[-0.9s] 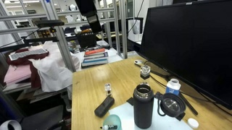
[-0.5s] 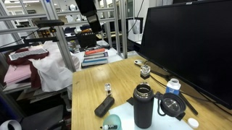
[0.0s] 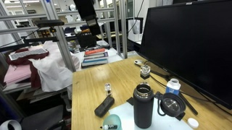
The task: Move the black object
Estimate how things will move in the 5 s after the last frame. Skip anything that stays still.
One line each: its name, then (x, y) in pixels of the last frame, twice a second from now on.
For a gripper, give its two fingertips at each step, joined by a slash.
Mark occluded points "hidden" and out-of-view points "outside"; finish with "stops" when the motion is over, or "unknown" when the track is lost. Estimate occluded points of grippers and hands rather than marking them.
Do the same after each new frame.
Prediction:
black two-finger gripper: (94, 33)/(96, 35) (85, 60)/(88, 65) (84, 61)/(88, 67) (84, 71)/(90, 78) (84, 83)/(93, 92) (85, 94)/(96, 105) (92, 106)/(105, 113) (96, 105)/(109, 110) (99, 104)/(111, 109) (101, 104)/(110, 108) (104, 102)/(111, 106)

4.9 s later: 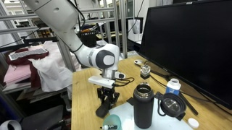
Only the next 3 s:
black glasses case: (105, 107) (109, 99) (114, 91) (122, 80) (124, 80) (125, 84) (127, 90)
black two-finger gripper: (103, 104)/(110, 108) (107, 96)/(114, 100) (112, 88)/(119, 92) (118, 79)/(127, 79) (120, 80)/(128, 79) (121, 84)/(129, 82) (121, 85)/(132, 84)

